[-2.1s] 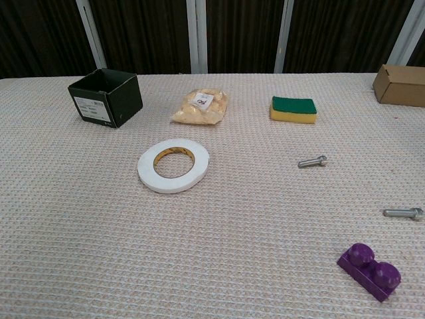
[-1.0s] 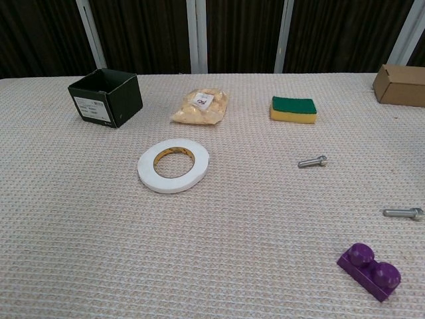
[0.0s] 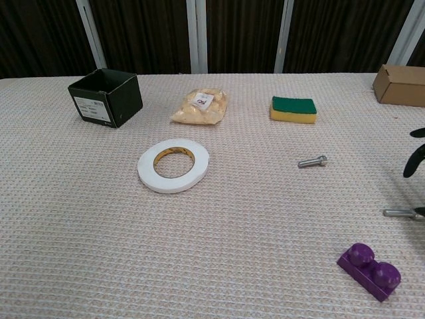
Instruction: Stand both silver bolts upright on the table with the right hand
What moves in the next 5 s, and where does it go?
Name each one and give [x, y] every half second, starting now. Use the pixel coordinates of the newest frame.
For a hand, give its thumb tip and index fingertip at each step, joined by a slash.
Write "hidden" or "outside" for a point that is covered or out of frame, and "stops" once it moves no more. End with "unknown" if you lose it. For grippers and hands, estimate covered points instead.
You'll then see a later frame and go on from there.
silver bolt: [404, 213] [404, 213] [404, 213] [404, 213] [403, 212] [403, 212] [401, 211] [397, 206] [395, 198] [395, 192] [389, 181]
right robot hand: [415, 210]/[406, 176] [412, 211]/[406, 189] [402, 220]/[396, 198] [395, 218]/[394, 202] [391, 216]/[390, 204] [391, 216]/[393, 206] [390, 215]/[392, 206] [387, 209]/[390, 199] [389, 199]/[393, 188] [390, 192]/[395, 181] [386, 180]/[392, 171]

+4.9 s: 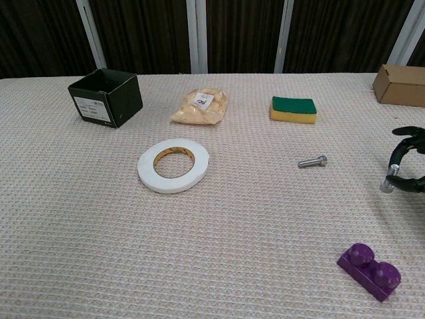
silver bolt: [390, 179] [388, 189] [391, 196] stops
right robot hand: [387, 177]/[392, 169] [384, 190]/[389, 181] [390, 196]/[392, 187] [394, 199]/[384, 181] [385, 184]/[371, 156] [354, 163]/[340, 134] [313, 156]/[302, 130] [309, 156]/[301, 131] [306, 164]/[301, 147] [305, 167]/[303, 155] [303, 168]/[302, 160]

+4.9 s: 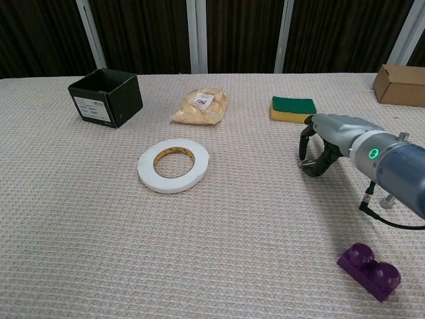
silver bolt: [313, 162] [313, 162] [312, 163] [309, 161] [304, 158] [298, 155] stops
right robot hand: [303, 168]/[302, 159] [302, 168]/[303, 161] [299, 168]/[302, 161] [296, 163]/[299, 156] [294, 158]/[297, 150] [294, 153]/[297, 146] [294, 151]/[297, 144] [294, 151]/[293, 138] [295, 148]/[290, 115] [399, 81]/[397, 25] outside

